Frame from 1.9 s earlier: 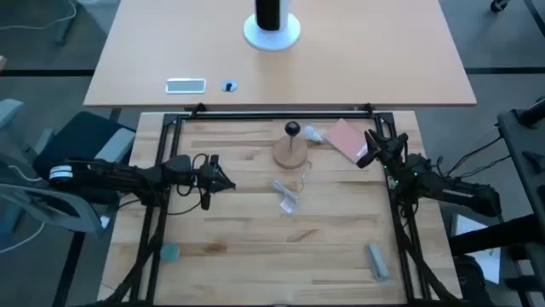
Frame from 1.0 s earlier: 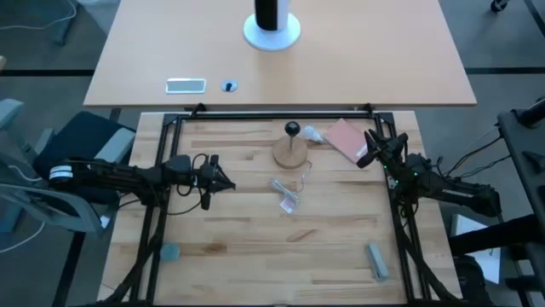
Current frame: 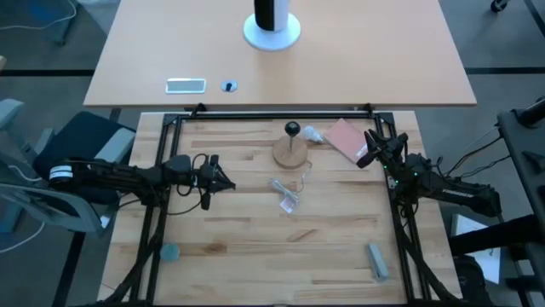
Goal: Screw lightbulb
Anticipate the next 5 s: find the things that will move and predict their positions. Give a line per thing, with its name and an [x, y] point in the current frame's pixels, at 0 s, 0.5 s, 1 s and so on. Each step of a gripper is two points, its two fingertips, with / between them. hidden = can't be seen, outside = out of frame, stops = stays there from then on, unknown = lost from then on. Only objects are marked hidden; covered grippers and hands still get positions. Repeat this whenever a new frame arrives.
robot's left gripper: [236, 186]/[236, 186] [236, 186]/[236, 186] [236, 185]/[236, 185] [228, 172]/[228, 172] [216, 167]/[216, 167] [242, 140]/[242, 140] [269, 151]/[269, 151] [279, 156]/[279, 156] [274, 159]/[274, 159] [268, 163]/[268, 163] [261, 163]/[261, 163]
robot's right gripper: [364, 132]/[368, 130] [365, 131]/[367, 130] [364, 132]/[368, 130] [360, 135]/[362, 133] [355, 139]/[357, 136] [341, 136]/[343, 134] [328, 137]/[330, 134] [322, 141]/[324, 139] [316, 148]/[318, 145] [312, 147]/[312, 146] [295, 152]/[295, 152]

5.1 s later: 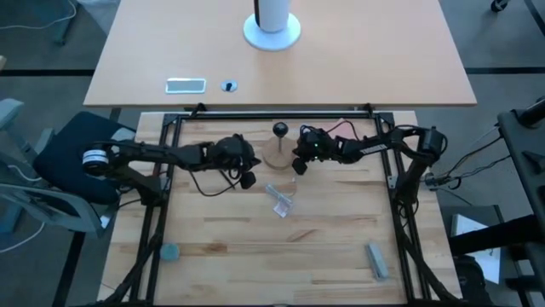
white lightbulb: [313, 134] [313, 134] [311, 134] [310, 162] [324, 177] [319, 177] [317, 174] [317, 173] [314, 179] [314, 183] [317, 186]
robot's left gripper: [261, 162]/[261, 162] [268, 163]/[268, 163] [269, 163]/[269, 163] [274, 168]/[274, 168] [301, 176]/[301, 183] [316, 170]/[315, 178] [309, 171]/[309, 178] [312, 161]/[311, 168] [308, 174]/[306, 181] [311, 177]/[308, 184] [310, 185]/[307, 191]
robot's right gripper: [291, 151]/[291, 151] [313, 120]/[313, 120] [312, 128]/[312, 128] [305, 157]/[305, 157] [323, 157]/[323, 157] [342, 165]/[342, 165] [328, 170]/[328, 170] [318, 169]/[318, 169] [311, 172]/[311, 172] [310, 175]/[310, 175] [309, 178]/[309, 178]

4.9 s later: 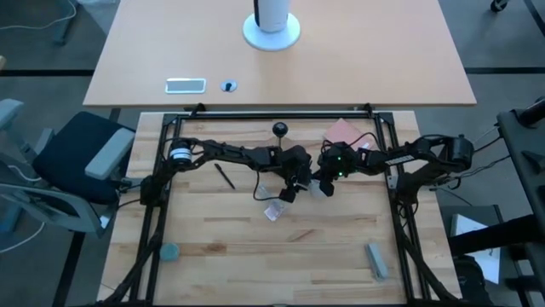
white lightbulb: [316, 186] [319, 184] [327, 173] [326, 175] [325, 177] [324, 178] [327, 182] [330, 187] stops
robot's left gripper: [310, 183]/[307, 190] [311, 185]/[309, 192] [319, 174]/[317, 182] [323, 171]/[322, 178] [324, 172]/[322, 180] [323, 173]/[321, 181] [321, 179]/[318, 186] [322, 181]/[320, 188] [323, 178]/[321, 185] [321, 181]/[319, 189] [322, 184]/[320, 191]
robot's right gripper: [310, 178]/[310, 178] [309, 173]/[309, 173] [328, 164]/[328, 164] [330, 156]/[330, 156] [346, 164]/[346, 164] [324, 173]/[324, 173] [316, 178]/[316, 178] [333, 175]/[333, 175] [328, 177]/[328, 177] [321, 179]/[321, 179] [319, 179]/[319, 179]

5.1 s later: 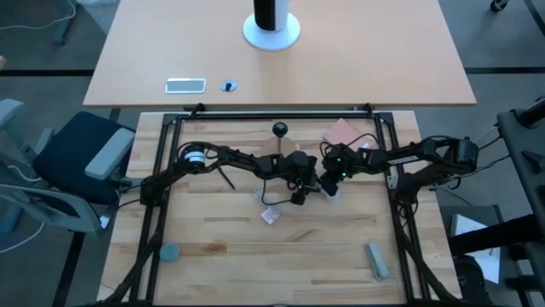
white lightbulb: [329, 191] [334, 195] [332, 200] [331, 200] [330, 200] [328, 200] [326, 200] [326, 202] [327, 202] [329, 197] [333, 181]
robot's left gripper: [322, 184]/[320, 191] [325, 186]/[322, 194] [325, 188]/[322, 195] [324, 189]/[323, 196] [324, 189]/[323, 196] [324, 190]/[323, 197] [320, 194]/[319, 201] [318, 197]/[316, 204] [318, 198]/[317, 203] [322, 194]/[321, 199] [327, 176]/[326, 182]
robot's right gripper: [319, 179]/[319, 179] [319, 179]/[319, 179] [332, 174]/[332, 174] [344, 178]/[344, 178] [353, 194]/[353, 194] [345, 206]/[345, 206] [338, 202]/[338, 202] [338, 199]/[338, 199] [336, 199]/[336, 199] [347, 184]/[347, 184] [348, 167]/[348, 167]

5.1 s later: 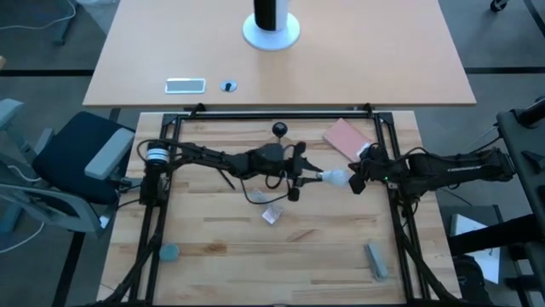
white lightbulb: [334, 177] [312, 167] [294, 159] [295, 160] [297, 162] [295, 164] [307, 130] [301, 120] [289, 117] [280, 115] [280, 116]
robot's left gripper: [324, 173]/[323, 179] [290, 158]/[290, 166] [291, 158]/[291, 166] [291, 159]/[291, 167] [292, 161]/[292, 168] [291, 161]/[292, 170] [295, 154]/[297, 162] [274, 119]/[277, 126] [264, 103]/[264, 103] [269, 110]/[269, 110] [275, 112]/[275, 112]
robot's right gripper: [349, 166]/[349, 166] [331, 158]/[331, 158] [305, 163]/[306, 160] [296, 173]/[298, 157] [283, 170]/[285, 155] [283, 166]/[285, 155] [295, 139]/[296, 130] [286, 122]/[287, 116] [274, 122]/[275, 116] [274, 123]/[274, 117] [273, 127]/[274, 119]

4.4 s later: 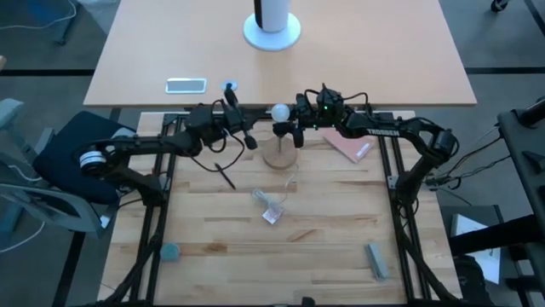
robot's left gripper: [267, 108]/[267, 108] [274, 112]/[274, 112] [275, 113]/[275, 113] [277, 114]/[277, 114] [278, 113]/[278, 113] [278, 113]/[278, 113] [278, 113]/[278, 113] [274, 114]/[274, 114] stops
robot's right gripper: [274, 123]/[274, 117] [273, 125]/[273, 118] [273, 128]/[274, 120] [276, 128]/[277, 118] [277, 130]/[278, 119] [283, 132]/[284, 121] [294, 123]/[296, 113] [295, 112]/[297, 107] [294, 112]/[294, 112] [292, 115]/[292, 115] [292, 118]/[292, 118]

